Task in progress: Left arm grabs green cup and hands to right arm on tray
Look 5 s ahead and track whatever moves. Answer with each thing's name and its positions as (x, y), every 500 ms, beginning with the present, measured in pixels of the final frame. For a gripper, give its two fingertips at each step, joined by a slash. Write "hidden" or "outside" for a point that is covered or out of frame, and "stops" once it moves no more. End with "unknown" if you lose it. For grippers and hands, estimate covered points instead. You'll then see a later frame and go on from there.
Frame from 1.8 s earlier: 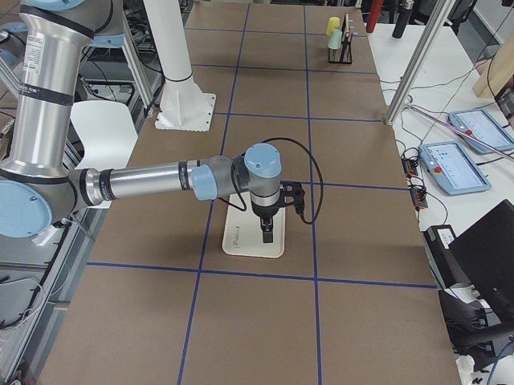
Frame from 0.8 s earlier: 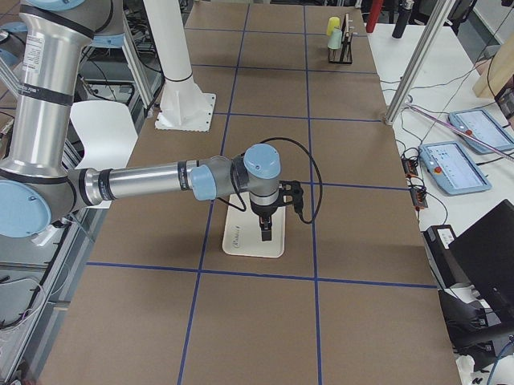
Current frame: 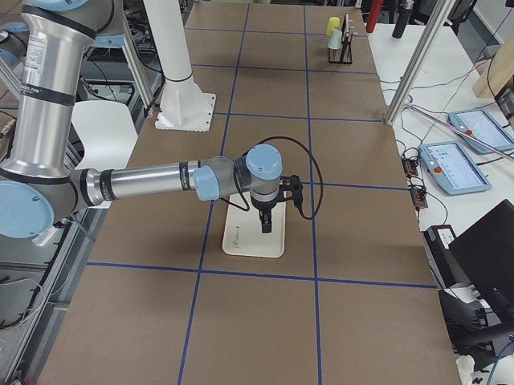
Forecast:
robot's left gripper: outside outside/(301, 2) (315, 10)/(315, 18) (323, 23)/(322, 31) (327, 30)/(326, 38) (330, 32)/(330, 41) (332, 34)/(332, 42) stops

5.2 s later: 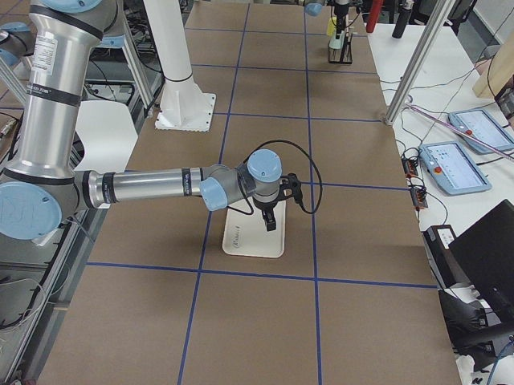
pale green cup: (337, 38) (335, 31) (334, 24) (332, 17) (322, 32) (308, 42) (298, 38) (290, 33) (282, 27) stops
robot's left gripper: (337, 34)/(337, 40) (342, 21)/(342, 27) (339, 9)/(340, 15) (331, 12)/(335, 17) (317, 34)/(323, 35) (301, 43)/(309, 40) (291, 46)/(300, 38) (282, 35)/(293, 23) (276, 32)/(287, 19) stops
robot's right gripper: (263, 202)/(269, 226) (263, 203)/(269, 227) (267, 200)/(274, 223) (286, 184)/(295, 205) (303, 149)/(309, 169) (300, 118)/(301, 139) (295, 86)/(292, 109) (288, 63)/(283, 87) (286, 43)/(279, 67) (282, 36)/(274, 59) (278, 33)/(270, 57)

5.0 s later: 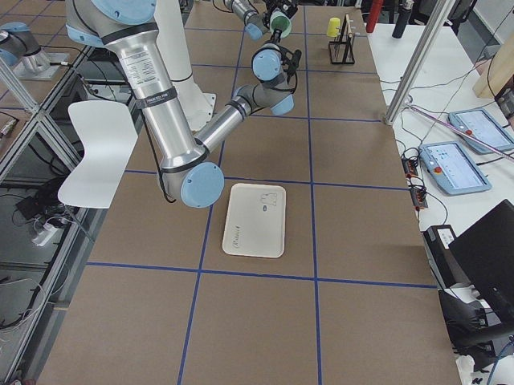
pale green cup: (280, 24) (278, 24) (275, 26) (273, 28) (271, 31) (271, 35) (270, 39) (274, 70) (279, 110) (274, 141) (270, 172)
robot's left gripper: (275, 29)/(286, 17) (271, 31)/(282, 18) (269, 32)/(280, 20) (267, 34)/(279, 22) (265, 36)/(277, 24) (264, 37)/(278, 22) (265, 37)/(280, 20) (275, 43)/(288, 29) (284, 49)/(295, 40) (288, 52)/(299, 46) (288, 51)/(299, 47)
robot's right gripper: (278, 33)/(270, 57) (275, 32)/(268, 55) (273, 33)/(267, 51) (270, 36)/(267, 43) (269, 37)/(267, 43) (267, 40)/(266, 41) (266, 46)/(266, 47) (272, 71)/(272, 72) (278, 120)/(277, 120) (279, 157)/(278, 158) (271, 188)/(270, 189)

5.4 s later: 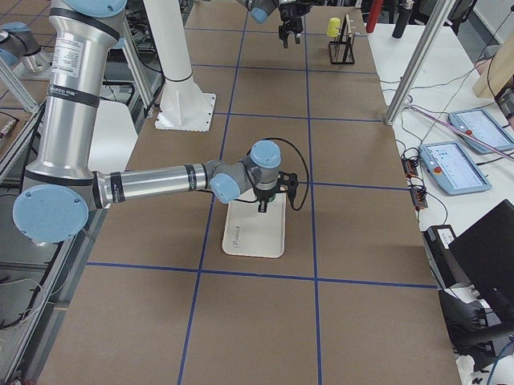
pale green cup: (266, 199) (264, 204) (262, 208) (260, 213) (257, 216) stops
robot's left gripper: (287, 50)/(298, 46) (287, 49)/(297, 46) (287, 49)/(297, 45) (286, 48)/(297, 44) (287, 48)/(298, 44) (292, 41)/(301, 39) (299, 22)/(303, 23) outside/(295, 3) outside outside outside
robot's right gripper: (264, 205)/(264, 206) (260, 212)/(260, 213) (258, 217)/(258, 217) (258, 219)/(257, 222) (263, 205)/(260, 224) (270, 193)/(268, 217) (283, 201)/(284, 226) (287, 206)/(291, 233) stops

